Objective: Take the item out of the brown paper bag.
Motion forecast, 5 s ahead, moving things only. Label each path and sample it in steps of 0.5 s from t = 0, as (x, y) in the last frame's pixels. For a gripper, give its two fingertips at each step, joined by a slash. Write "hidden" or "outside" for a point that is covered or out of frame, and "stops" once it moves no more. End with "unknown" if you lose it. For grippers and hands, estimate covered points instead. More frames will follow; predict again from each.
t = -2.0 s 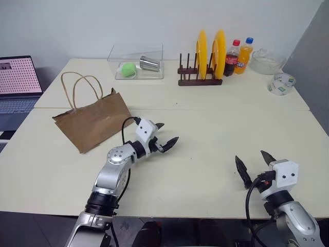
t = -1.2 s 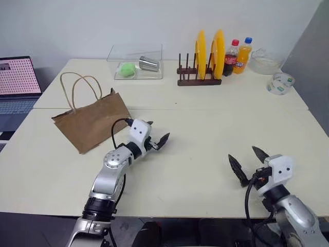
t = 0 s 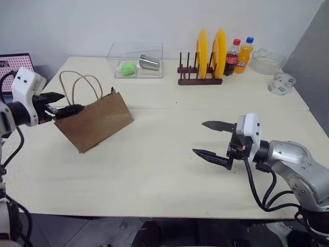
brown paper bag: (93, 119) (86, 120) (81, 123) (84, 120) (82, 122) (90, 117) (126, 105) (178, 111) (181, 112) (179, 110) (178, 109)
left gripper: (65, 96)/(85, 107) (61, 100)/(78, 112) (53, 107)/(69, 116) (60, 110)/(76, 119) (67, 116)/(77, 121) (81, 112)/(85, 114) (117, 99)/(120, 100) (170, 102)/(173, 104) (174, 103)/(176, 105) (170, 101)/(174, 104) (138, 80)/(146, 96)
right gripper: (192, 149)/(202, 123) (185, 157)/(192, 129) (184, 165)/(188, 133) (180, 162)/(182, 129) (179, 164)/(182, 131) (177, 149)/(184, 117) (187, 149)/(199, 120) (199, 147)/(220, 126) (200, 146)/(223, 128) (198, 149)/(220, 130) (199, 151)/(219, 131)

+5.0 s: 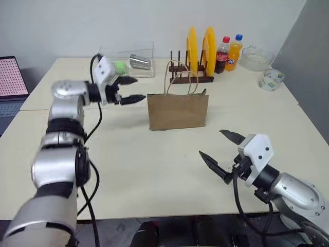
brown paper bag: (178, 109) (182, 109) (182, 109) (182, 109) (181, 113) (185, 132) (188, 143) (190, 143) (190, 142) (191, 137) (193, 132)
left gripper: (138, 80)/(146, 96) (146, 121)/(159, 136) (152, 128)/(164, 145) (153, 131)/(164, 149) (154, 133)/(163, 152) (154, 142)/(159, 164) (167, 146)/(164, 174) (189, 155)/(181, 181) (196, 157)/(190, 173) (198, 144)/(196, 154) (199, 132)/(201, 135)
right gripper: (199, 151)/(219, 131) (214, 123)/(233, 103) (230, 76)/(229, 72) (211, 82)/(214, 76) (199, 100)/(202, 96) (197, 128)/(199, 125) (201, 155)/(204, 146) (216, 200)/(223, 177) (215, 202)/(223, 181) (203, 190)/(210, 177) (192, 179)/(196, 172)

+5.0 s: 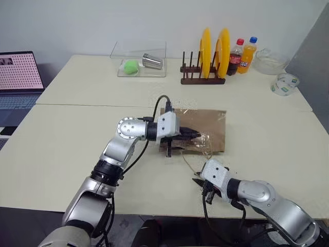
brown paper bag: (193, 132) (196, 127) (199, 122) (200, 120) (198, 124) (197, 127) (196, 126) (197, 126) (197, 127) (194, 122) (190, 120)
white jar with blue label: hidden hidden (195, 129) (196, 127) (195, 128) (195, 129) (194, 129) (194, 130) (194, 131) (188, 124) (185, 120)
left gripper: (199, 132)/(201, 135) (203, 106)/(204, 108) (202, 77)/(203, 80) (202, 62)/(203, 65) (205, 77)/(206, 80) (206, 84)/(207, 86) (206, 85)/(207, 87) (206, 78)/(206, 80) (205, 70)/(206, 73) (198, 73)/(199, 76) (195, 74)/(196, 76)
right gripper: (192, 179)/(196, 172) (193, 175)/(195, 173) (194, 174)/(195, 171) (194, 175)/(198, 168) (193, 179)/(200, 161) (192, 173)/(200, 152) (189, 136)/(199, 122) (190, 137)/(197, 122) (192, 138)/(194, 123) (190, 131)/(192, 116) (192, 129)/(195, 112)

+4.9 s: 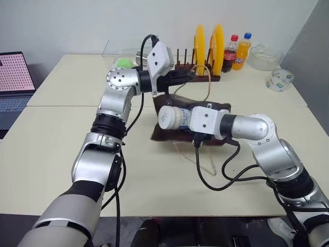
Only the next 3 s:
brown paper bag: (191, 120) (189, 122) (187, 124) (187, 127) (188, 125) stops
white jar with blue label: (179, 119) (207, 125) (236, 131) (258, 135) (258, 134) (258, 132) (258, 131)
left gripper: (195, 74)/(196, 76) (194, 74)/(195, 76) (193, 74)/(194, 77) (193, 74)/(194, 76) (185, 69)/(188, 79) (177, 64)/(182, 81) (160, 51)/(170, 74)
right gripper: (187, 128)/(190, 111) (213, 134)/(217, 118) (239, 139)/(243, 124) (260, 143)/(265, 128) (244, 138)/(255, 120) (228, 133)/(246, 113) (220, 132)/(242, 110)

